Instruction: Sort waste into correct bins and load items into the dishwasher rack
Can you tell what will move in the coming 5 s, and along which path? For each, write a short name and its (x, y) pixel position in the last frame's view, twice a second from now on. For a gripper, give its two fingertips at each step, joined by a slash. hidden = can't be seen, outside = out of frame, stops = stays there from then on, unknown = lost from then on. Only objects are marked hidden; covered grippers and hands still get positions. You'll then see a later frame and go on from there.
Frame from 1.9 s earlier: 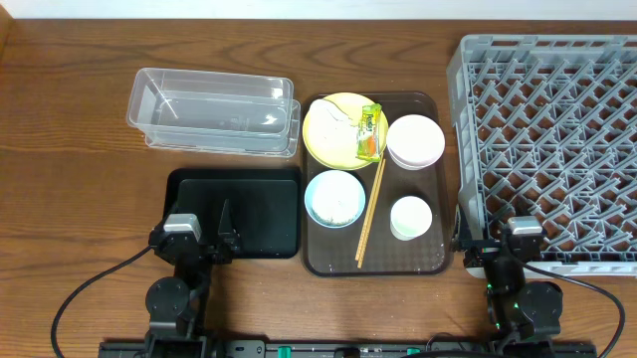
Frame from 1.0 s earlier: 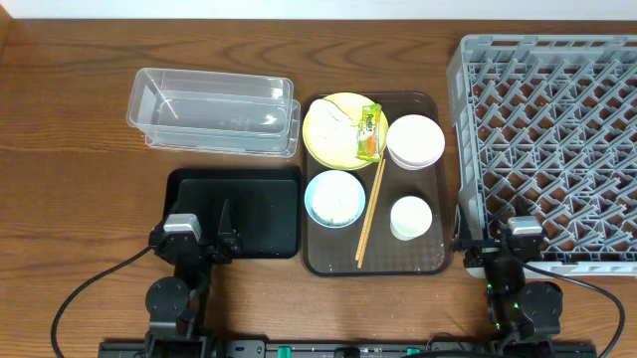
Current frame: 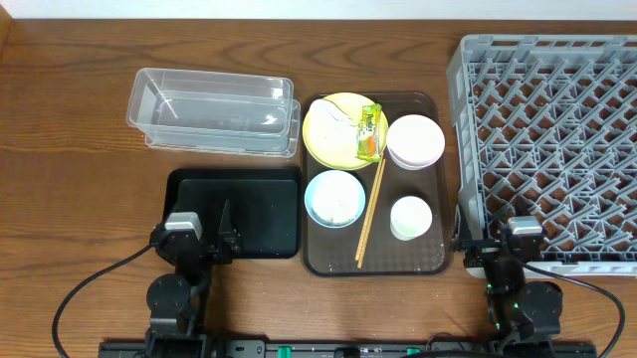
crumpled white napkin: (331, 122) (331, 122) (331, 122) (331, 122) hidden hidden hidden hidden hidden (229, 120) (229, 120)
robot's left gripper: (180, 204)/(228, 203) (180, 210)/(228, 208) (189, 186)/(237, 185) (213, 153)/(258, 151) (285, 98)/(326, 103) (325, 117)/(356, 123) (328, 130)/(337, 131) (328, 108)/(329, 108) (252, 85)/(256, 85) (284, 95)/(310, 95) (349, 122)/(373, 129)
robot's right gripper: (460, 205)/(515, 202) (465, 207)/(519, 205) (468, 185)/(525, 184) (462, 172)/(517, 170) stops

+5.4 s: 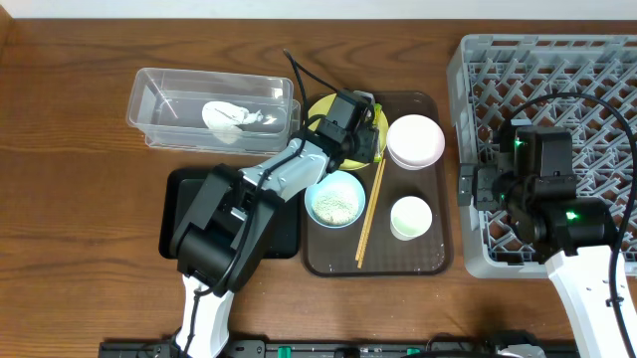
green and orange snack wrapper: (371, 132) (377, 133) (366, 136) (363, 137) (363, 137) hidden (240, 119) (242, 116) (239, 102) (253, 115) (253, 114)
robot's left gripper: (352, 133)/(376, 140) (367, 143)/(369, 144) (350, 132)/(351, 133) (348, 119)/(371, 128) (348, 134)/(371, 151) (356, 143)/(357, 144) (279, 93)/(280, 93) (225, 106)/(236, 96) (224, 81)/(238, 72) (233, 111)/(250, 95) (258, 105)/(282, 93)

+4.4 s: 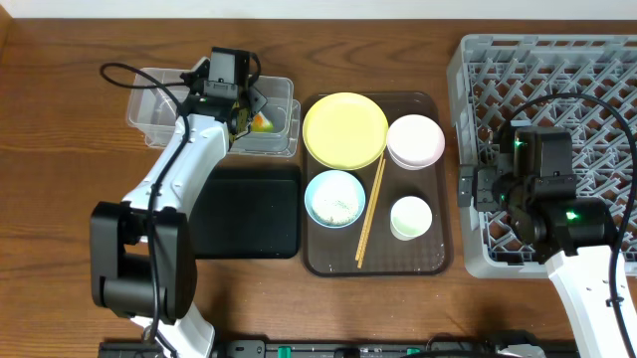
light blue bowl: (334, 199) (334, 199) (334, 199) (335, 198) (335, 196) (335, 195) hidden (260, 208) (260, 205) (253, 202) (245, 195)
rice leftovers: (334, 206) (334, 206) (334, 206) hidden hidden hidden hidden (247, 221) stops
robot's left gripper: (233, 111)/(250, 94) (247, 101)/(269, 87) (340, 161)/(368, 168) (357, 198)/(374, 204) (361, 204)/(363, 205) (359, 197)/(361, 198) (296, 175)/(297, 175) (271, 195)/(271, 195) (266, 181)/(266, 180) (245, 174)/(245, 173) (236, 167)/(236, 166)

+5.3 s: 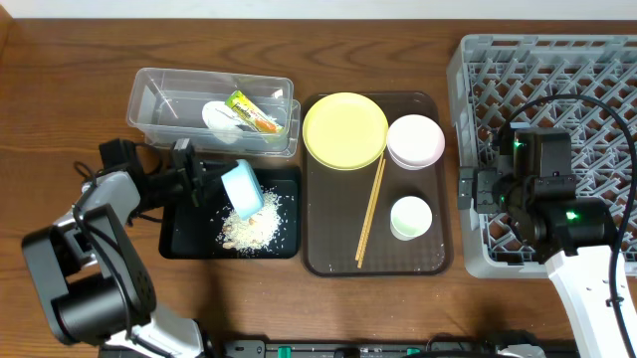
light blue bowl: (243, 189) (291, 182) (328, 193) (341, 196) stops
white cup: (410, 218) (410, 218) (410, 218) (410, 218) (409, 219) (405, 224) (386, 184) (362, 132) (377, 145) (379, 147) (389, 147)
robot's left gripper: (237, 165)/(236, 164) (312, 169)/(312, 168) (362, 195)/(363, 196) (356, 188)/(375, 193) (374, 177)/(393, 184) (390, 215)/(397, 218) (370, 173)/(371, 173) (355, 131)/(355, 131) (368, 150)/(368, 149) (374, 155)/(374, 154) (354, 160)/(362, 157)
robot's right gripper: (461, 177)/(516, 175) (461, 177)/(516, 175) (461, 177)/(516, 175) (461, 177)/(516, 175) (461, 177)/(516, 175) (461, 177)/(516, 175) (468, 162)/(522, 164) (401, 172)/(428, 162) (388, 168)/(386, 141) (390, 164)/(386, 145) (385, 153)/(391, 141)

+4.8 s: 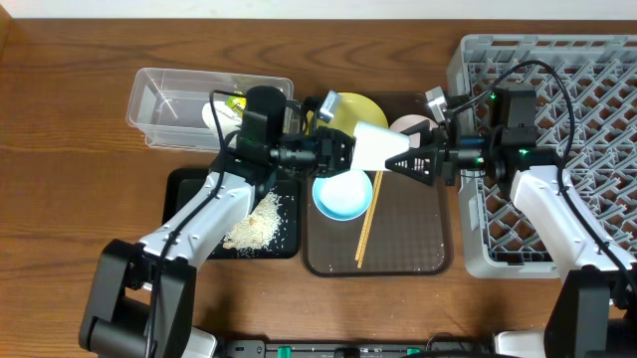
white cup: (379, 147) (409, 145) (514, 181) (572, 208) (564, 215) hidden hidden hidden (558, 209) stops
pink bowl: (415, 142) (415, 142) (415, 142) (415, 142) (415, 142) (415, 142) (415, 142) (414, 142) (427, 124) (475, 84) (540, 51)
robot's left gripper: (372, 157)/(375, 155) (297, 151)/(310, 149) (222, 161)/(240, 156) (217, 161)/(236, 156) (216, 161)/(236, 156) (212, 171)/(232, 166) (207, 178)/(227, 172) stops
robot's right gripper: (387, 160)/(386, 144) (412, 154)/(430, 147) (537, 165)/(568, 174) (569, 200)/(598, 215) (545, 196)/(589, 220) (514, 121)/(556, 130) (425, 119)/(456, 116) (429, 148)/(442, 148) (449, 131)/(449, 131) (527, 66)/(527, 66) (578, 39)/(578, 39)

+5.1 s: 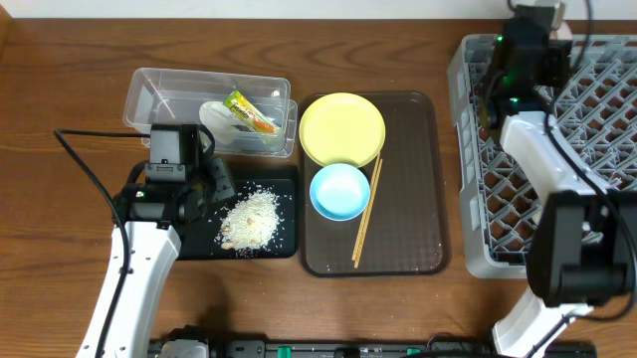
light blue bowl: (339, 192) (339, 192) (339, 192) (339, 192) (339, 192) (402, 146) (505, 68) (590, 34) (594, 66) (569, 76) (554, 90)
pink bowl: (553, 45) (530, 57) (512, 71) (504, 89) (501, 96) (501, 96) (501, 96) (501, 96) (501, 96) (501, 96) hidden
robot's right gripper: (567, 46)/(567, 46) (544, 59)/(544, 59) (515, 87)/(524, 85) (430, 116)/(462, 109) (358, 181)/(378, 176) (368, 181)/(368, 181) (522, 42)/(522, 42) outside (610, 72)/(610, 72) (563, 87)/(563, 87) (497, 87)/(519, 87)

